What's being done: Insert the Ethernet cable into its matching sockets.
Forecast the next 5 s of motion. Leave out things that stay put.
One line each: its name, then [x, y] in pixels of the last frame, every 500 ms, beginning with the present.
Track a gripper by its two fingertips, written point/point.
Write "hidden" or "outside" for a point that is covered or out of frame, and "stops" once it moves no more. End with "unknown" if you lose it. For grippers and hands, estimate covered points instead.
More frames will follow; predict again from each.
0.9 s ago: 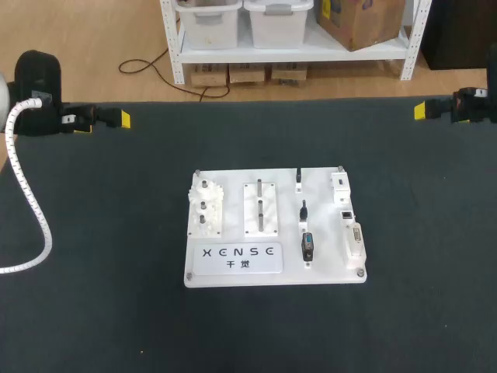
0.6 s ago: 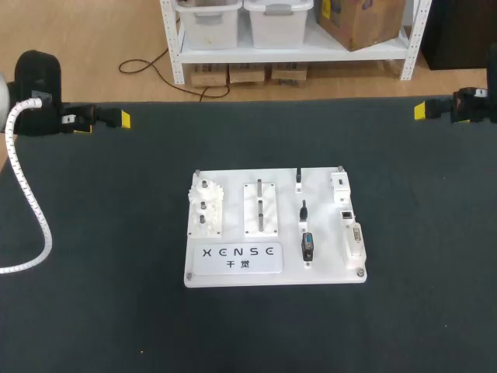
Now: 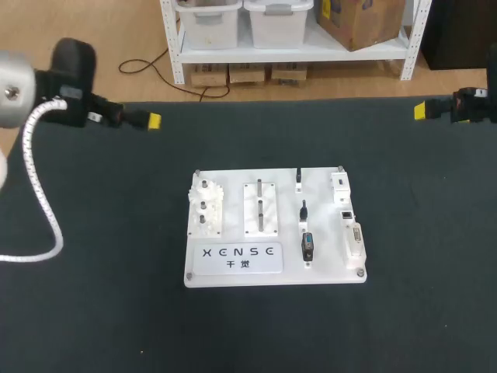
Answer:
robot's left gripper: [124, 112]/[156, 123] [185, 135]/[202, 164] [215, 155]/[218, 192] [222, 176]/[226, 215] [224, 181]/[226, 221] stops
robot's right gripper: [418, 115]/[452, 118] [418, 115]/[452, 118] [418, 115]/[452, 118] [418, 115]/[452, 118] [418, 115]/[452, 118] [394, 121]/[429, 121] [334, 161]/[377, 158] [296, 192]/[343, 186] [286, 206]/[334, 199] [288, 213]/[331, 206] [303, 210]/[311, 209]

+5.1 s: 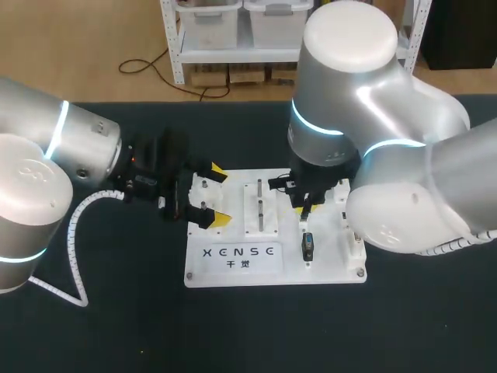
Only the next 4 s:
black Ethernet plug: [305, 211] [311, 200] [343, 194] [347, 200] [349, 204] [352, 204] [350, 203] [349, 204] [349, 207]
robot's right gripper: [303, 210]/[310, 209] [307, 199]/[313, 198] [340, 193]/[346, 192] [349, 199]/[356, 198] [348, 203]/[354, 202] stops

